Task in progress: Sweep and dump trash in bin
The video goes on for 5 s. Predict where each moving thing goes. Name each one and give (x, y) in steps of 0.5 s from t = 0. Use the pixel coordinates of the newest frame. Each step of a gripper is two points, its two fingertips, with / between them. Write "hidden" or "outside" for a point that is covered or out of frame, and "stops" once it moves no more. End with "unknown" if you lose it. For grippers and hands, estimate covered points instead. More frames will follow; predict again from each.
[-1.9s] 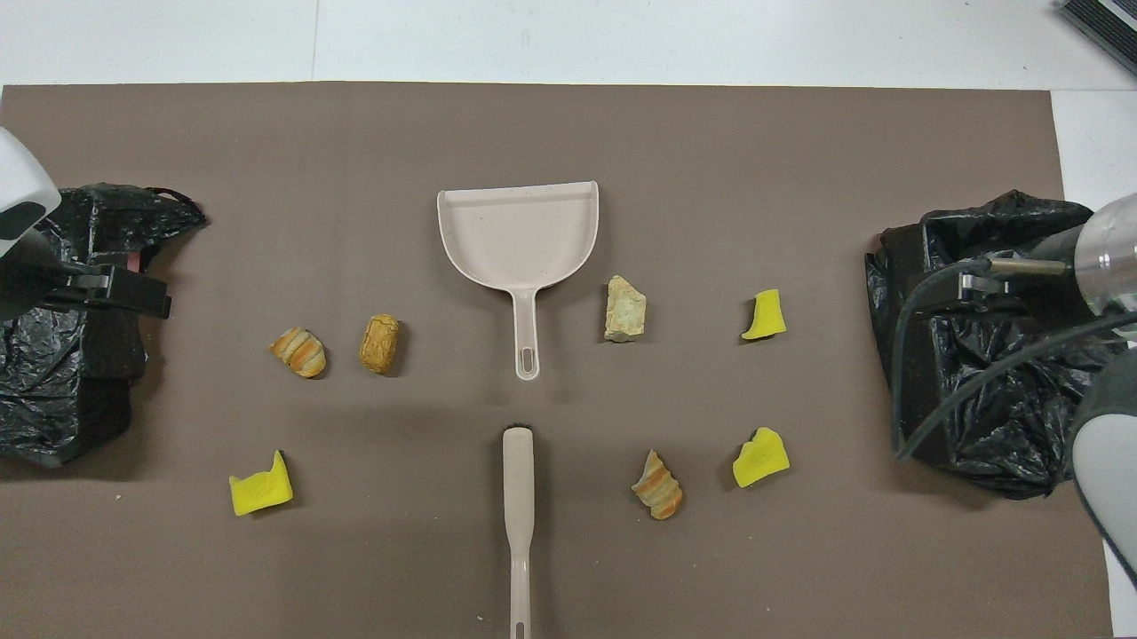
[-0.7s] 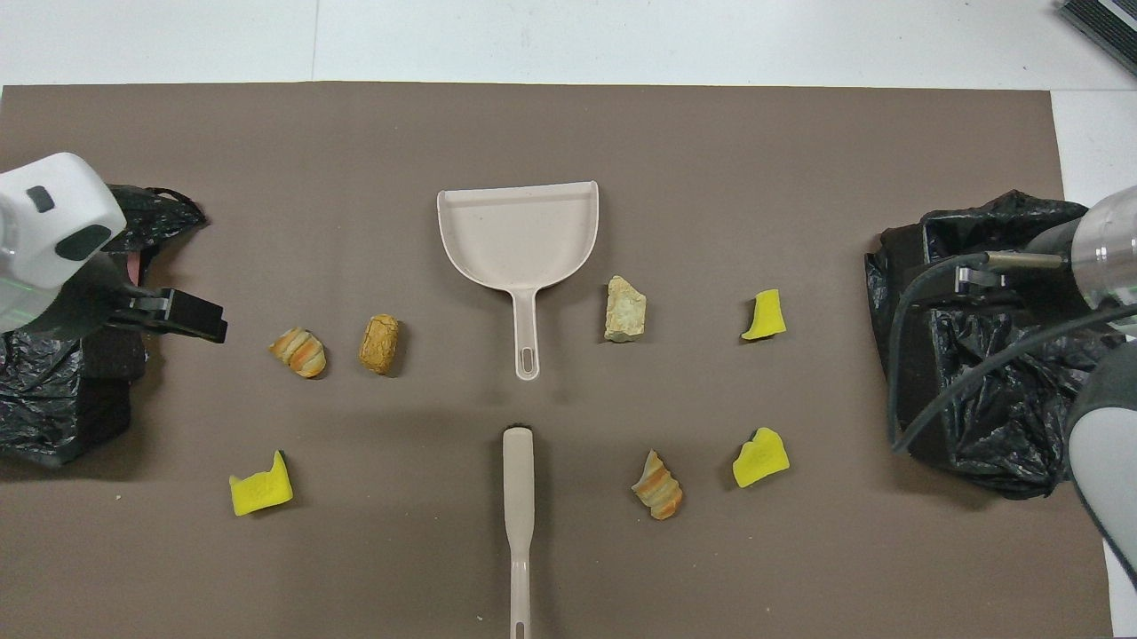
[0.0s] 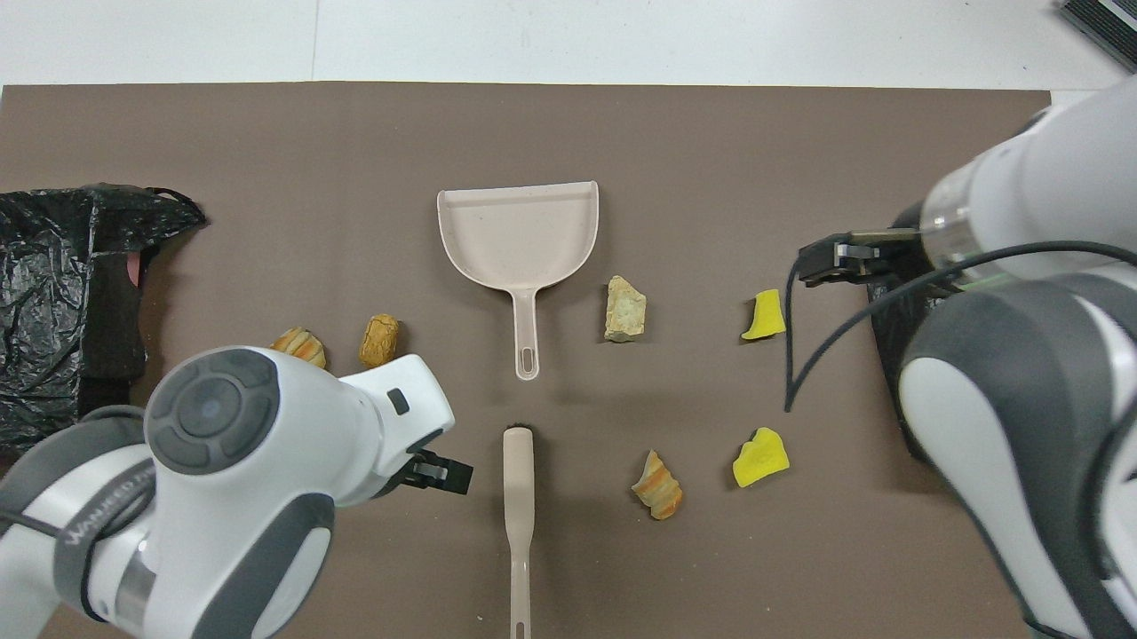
beige dustpan: (519, 254) (519, 254) (519, 254) (519, 254) (519, 254) (523, 250) (519, 240) (507, 269) (518, 315) (530, 329) (529, 323)
beige hand brush: (519, 529) (519, 529) (519, 529) (513, 526) (475, 502) (412, 470) (343, 455) (283, 495) (253, 540) (267, 521) (291, 455)
yellow sponge piece: hidden hidden (261, 486) (261, 486) (261, 486) hidden hidden (261, 486) (261, 486) (291, 472) (324, 423)
robot's left gripper: (450, 476)/(375, 457) (516, 548)/(445, 531) (555, 587)/(487, 578) (532, 581)/(510, 579) (499, 549)/(480, 550) (418, 514)/(398, 515) (361, 493)/(339, 495) (306, 518)/(287, 532) (283, 581)/(265, 598) (314, 542)/(298, 558) (332, 468)/(316, 481)
robot's right gripper: (890, 279)/(800, 277) (690, 294)/(612, 294) (580, 319)/(509, 319) (557, 331)/(490, 334) (555, 357)/(505, 361) (543, 350)/(521, 351) (556, 343)/(532, 348) (604, 337)/(588, 354) (647, 303)/(647, 326) (646, 294)/(648, 317) (643, 292)/(645, 314)

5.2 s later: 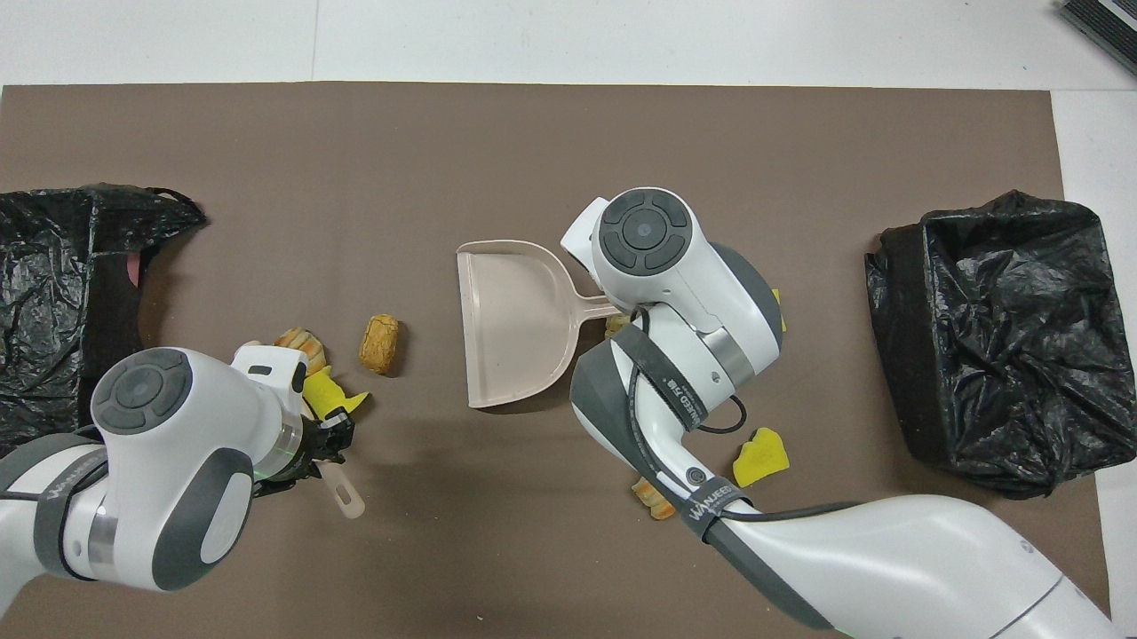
beige dustpan: (529, 321) (529, 318) (529, 318) (541, 298) (589, 255) (717, 245) (806, 257) (965, 297) (1095, 338) stops
beige hand brush: (298, 424) (332, 392) (396, 383) (466, 371) (439, 398) (451, 468) (471, 506) (472, 514) stops
striped croissant piece: (300, 350) (348, 323) (412, 311) (517, 288) (567, 246) (686, 235) (768, 246) (928, 283) (1042, 325) (998, 331) (972, 330)
golden brown bread nugget: (378, 343) (389, 334) (446, 316) (554, 289) (606, 251) (731, 240) (818, 249) (981, 286) (1096, 328) (1038, 345) (1010, 352)
yellow sponge piece: (332, 394) (371, 369) (435, 360) (529, 344) (574, 304) (700, 298) (789, 312) (956, 352) (1072, 394) (1033, 401) (1010, 403)
robot's left gripper: (337, 446)/(320, 458) (360, 428)/(343, 436) (458, 415)/(441, 419) (505, 411)/(487, 415) (432, 419)/(413, 423) (469, 519)/(449, 522) (494, 561)/(475, 564) (490, 506)/(421, 527) (415, 411)/(341, 435) (324, 316)/(245, 332) (207, 304)/(118, 312)
robot's right gripper: (643, 291)/(645, 313) (644, 291)/(646, 312) (645, 290)/(647, 312) (650, 284)/(651, 306) (696, 251)/(694, 274) (841, 235)/(840, 259) (1066, 260)/(1067, 287) outside outside outside outside

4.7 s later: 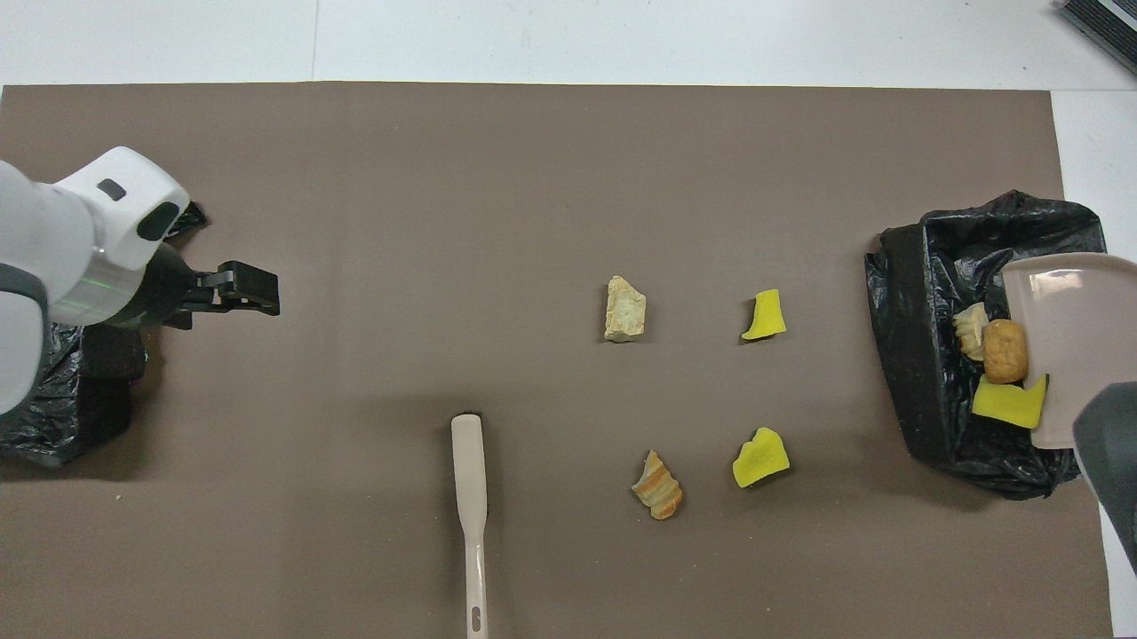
beige dustpan: (1098, 351) (1100, 332) (1004, 277) (831, 190) (679, 142) (578, 141) (496, 179) (478, 212) (471, 226) stops
robot's left gripper: (270, 303)/(188, 317) (193, 308)/(102, 315) (170, 299)/(76, 307) (155, 301)/(58, 307) (134, 301)/(35, 302) (131, 307)/(31, 309) (132, 314)/(32, 315) (146, 342)/(49, 340) (154, 344)/(58, 341) (269, 317)/(181, 311) (400, 288)/(320, 288)
robot's right gripper: outside outside outside (965, 269)/(942, 294) (731, 248)/(704, 259) (577, 267)/(553, 269) (499, 291)/(476, 290) (480, 320)/(457, 320) (484, 340)/(437, 341) (502, 470)/(447, 477) (497, 579)/(442, 586)

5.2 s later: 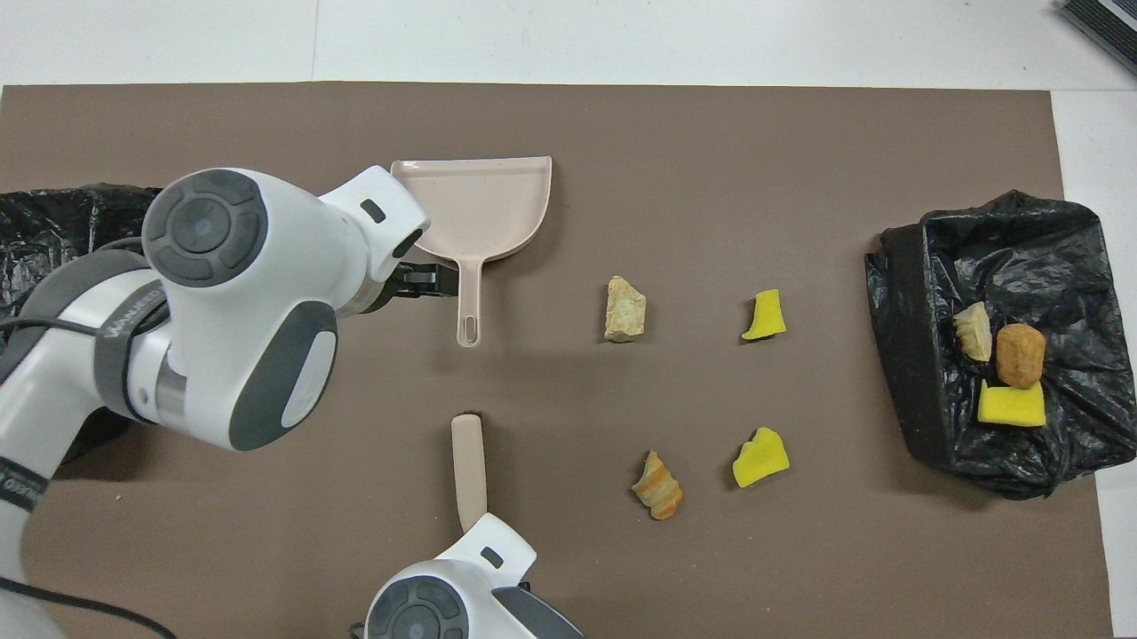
beige dustpan: (471, 227) (471, 227) (471, 227) (472, 226) (447, 190) (421, 189) (407, 249) (432, 304) (501, 353) (521, 380) (522, 371)
beige hand brush: (471, 518) (471, 518) (471, 518) (477, 523) (621, 524) (724, 518) (785, 520) (757, 532) (670, 460) (707, 355) (807, 337)
yellow sponge piece: (760, 458) (760, 458) (760, 458) (760, 458) (760, 458) (760, 458) (760, 458) (739, 453) (652, 410) (650, 390) (650, 390)
robot's left gripper: (435, 284)/(359, 282) (481, 285)/(413, 282) (496, 302)/(439, 302) (475, 299)/(454, 298) (439, 277)/(417, 274) (356, 284)/(336, 271) (303, 306)/(292, 285) (332, 344)/(328, 321) (396, 384)/(394, 362) (416, 405)/(414, 383) (418, 410)/(412, 389)
robot's right gripper: (501, 594)/(446, 600) (505, 594)/(454, 600) (489, 597)/(460, 600) (489, 611)/(469, 610) (619, 621)/(598, 618) (725, 601)/(704, 593) (771, 598)/(751, 589) (733, 607)/(714, 599) (655, 532)/(636, 524) (710, 429)/(689, 425) (821, 402)/(800, 400)

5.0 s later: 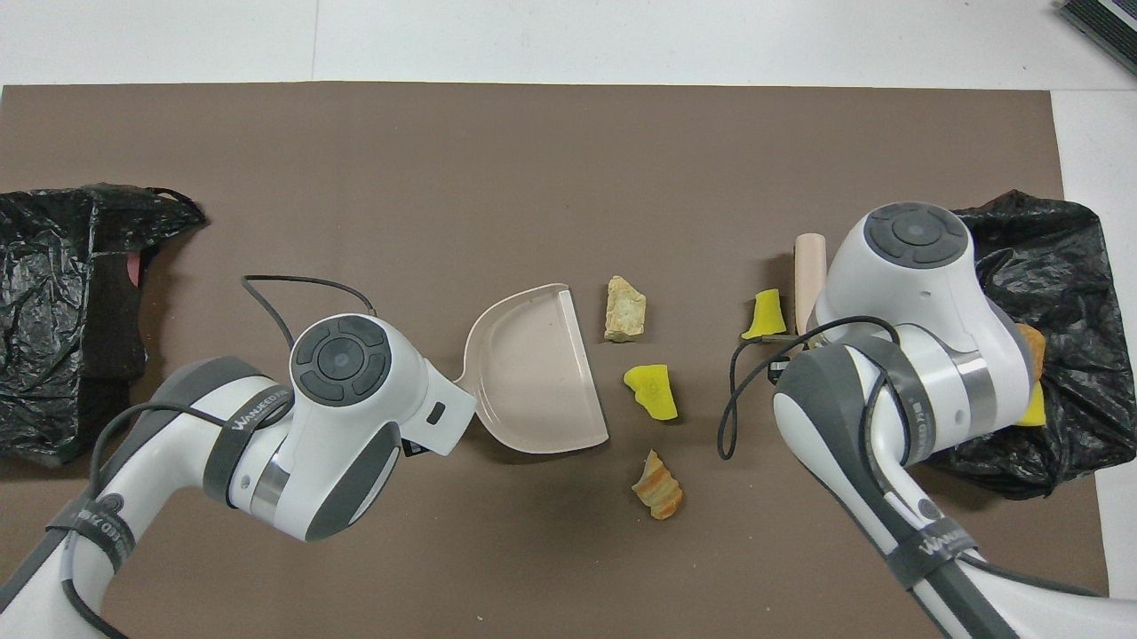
beige dustpan: (522, 371) (524, 369) (527, 372) (530, 378) (532, 393) (529, 415) (537, 428) (538, 433) (533, 424) (526, 412) (447, 339)
beige hand brush: (807, 337) (750, 349) (628, 383) (600, 412) (657, 451) (709, 509) (675, 522) (609, 492) (602, 467) (604, 461) (585, 485)
pale bread chunk: (624, 309) (617, 309) (567, 326) (512, 351) (518, 362) (522, 376) (528, 390) (531, 396) (526, 389) (517, 378) (436, 308)
small yellow sponge piece: (766, 316) (709, 328) (591, 365) (538, 397) (536, 411) (529, 430) (535, 442) (531, 447) (519, 438) (512, 428) (431, 358)
yellow sponge piece: (650, 390) (648, 390) (645, 389) hidden hidden (645, 398) (645, 398) (595, 369) (576, 367) (561, 375) (484, 303)
striped croissant piece: (657, 485) (657, 485) (657, 485) hidden hidden (657, 485) (652, 483) (570, 460) (554, 451) (547, 438) (470, 367)
robot's left gripper: (418, 410)/(412, 389) (420, 414)/(413, 393) (426, 426)/(419, 405) (431, 427)/(425, 406) (418, 420)/(416, 398) (420, 427)/(421, 405) (429, 447)/(429, 425) (431, 446)/(431, 423) (417, 432)/(416, 410) (401, 413)/(398, 391) (324, 357)/(322, 334)
robot's right gripper: (821, 402)/(800, 400) (777, 411)/(758, 413) (647, 444)/(629, 448) (642, 488)/(623, 494) (699, 526)/(678, 523) (705, 589)/(685, 582) (653, 579)/(633, 579) (614, 575)/(593, 579) (637, 554)/(615, 558) (642, 548)/(620, 552) (611, 567)/(589, 569)

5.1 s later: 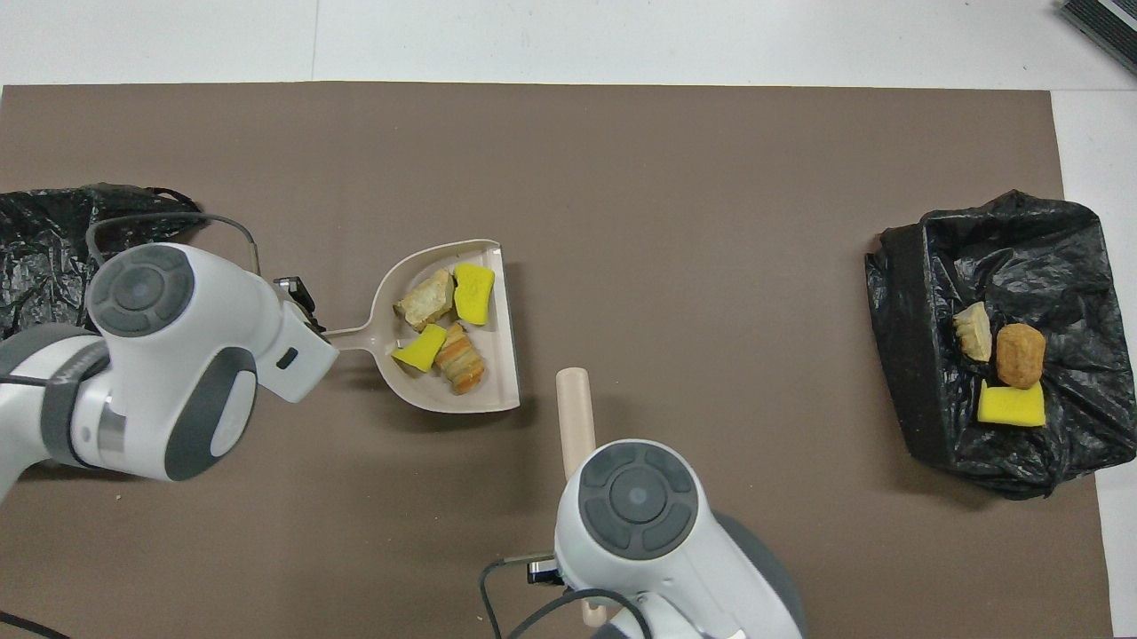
beige dustpan: (435, 328) (331, 277) (188, 293) (61, 325) (6, 342) (0, 328) hidden hidden hidden (5, 280) (11, 277)
beige hand brush: (583, 488) (506, 543) (501, 552) stops
pale bread chunk: (425, 298) (322, 247) (185, 262) (58, 287) (4, 305) hidden (0, 272) (14, 273) (5, 282) hidden hidden
small yellow sponge piece: (419, 348) (315, 303) (177, 320) (53, 345) (0, 360) hidden hidden (2, 346) (9, 353) hidden (9, 353)
yellow sponge piece: (473, 293) (371, 242) (235, 258) (104, 289) (44, 312) hidden (43, 296) (46, 302) (41, 305) hidden hidden
striped croissant piece: (458, 357) (357, 315) (218, 336) (85, 368) (21, 390) hidden (4, 359) (50, 366) stops
robot's left gripper: (310, 349)/(308, 326) (198, 305)/(196, 280) (53, 328)/(54, 302) outside outside outside outside outside outside outside outside
robot's right gripper: (599, 576)/(577, 578) (508, 627)/(488, 628) (513, 631)/(493, 632) (530, 619)/(482, 619) (588, 468)/(518, 447) (718, 357)/(643, 333) (906, 322)/(810, 308) (1056, 349)/(941, 325) (1065, 343)/(949, 323) (1097, 341)/(984, 318) (1105, 342)/(994, 322)

